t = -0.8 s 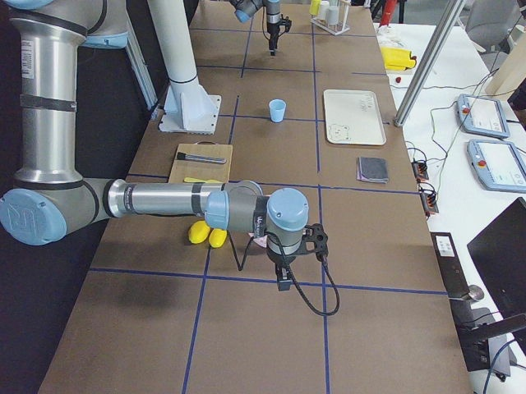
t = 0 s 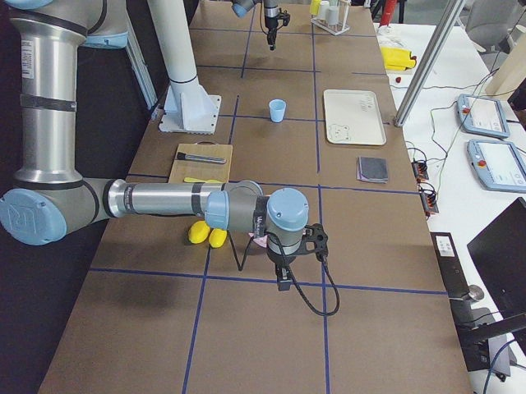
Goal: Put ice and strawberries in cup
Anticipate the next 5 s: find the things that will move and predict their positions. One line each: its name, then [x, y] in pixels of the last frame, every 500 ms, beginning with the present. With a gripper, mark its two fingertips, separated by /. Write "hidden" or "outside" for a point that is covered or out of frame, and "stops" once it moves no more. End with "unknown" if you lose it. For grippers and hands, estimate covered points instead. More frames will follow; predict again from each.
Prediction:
small red strawberry: [272, 48] [274, 45] [276, 44] [278, 62] [279, 76] [279, 84] [280, 92] [280, 97] hidden hidden hidden
robot's left gripper: [274, 47]/[273, 50] [273, 41]/[272, 43] [278, 42]/[277, 46] [277, 62]/[276, 66] [284, 88]/[284, 92] [282, 94]/[282, 98] [281, 94]/[281, 98] [281, 89]/[281, 99] [281, 82]/[279, 92] [289, 54]/[284, 63] [301, 23]/[295, 31]

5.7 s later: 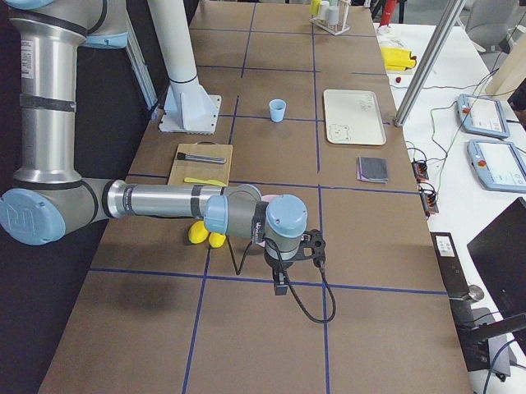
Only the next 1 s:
robot's left gripper: outside/[288, 3] outside outside

